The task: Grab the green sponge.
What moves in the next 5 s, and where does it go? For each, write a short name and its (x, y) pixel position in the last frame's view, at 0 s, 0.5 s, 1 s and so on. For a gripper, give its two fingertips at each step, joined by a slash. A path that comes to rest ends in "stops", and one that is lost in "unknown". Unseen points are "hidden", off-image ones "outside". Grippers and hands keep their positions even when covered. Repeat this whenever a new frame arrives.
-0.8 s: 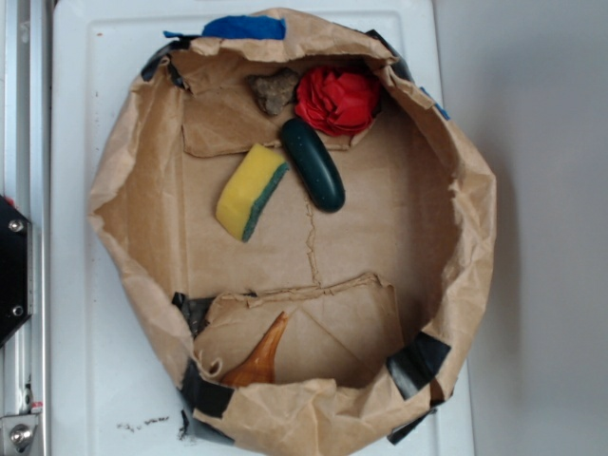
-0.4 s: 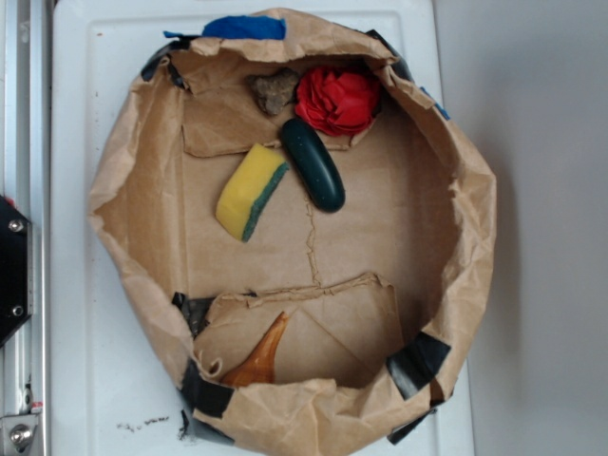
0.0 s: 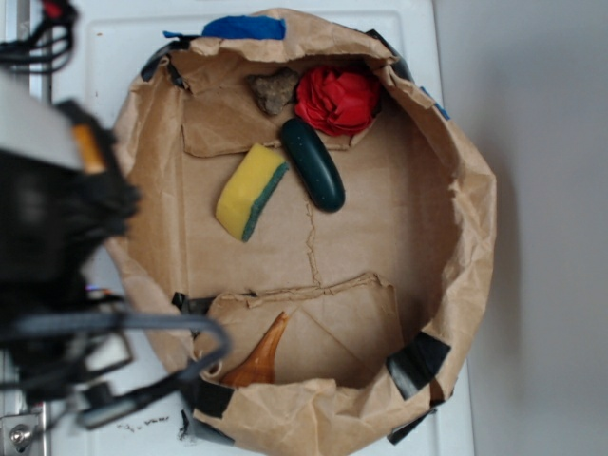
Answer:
robot's right gripper: (62, 202)/(102, 347) (154, 177)/(225, 288) (154, 177)/(226, 287) (251, 184)/(315, 272) (251, 180)/(310, 257) (246, 154)/(305, 225) (224, 166)/(286, 230) (211, 178)/(271, 239) (211, 178)/(271, 240) (216, 193)/(280, 251) (222, 202)/(288, 258)

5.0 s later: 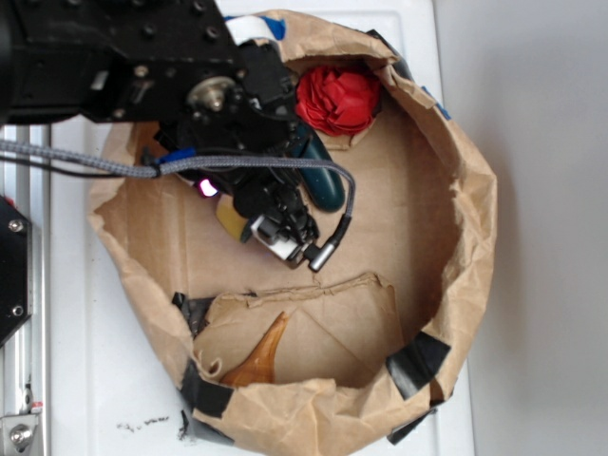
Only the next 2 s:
robot's right gripper: (222, 202)/(288, 258) (235, 191)/(301, 242) (226, 192)/(284, 242) (227, 210)/(265, 244) (230, 218)/(248, 269)

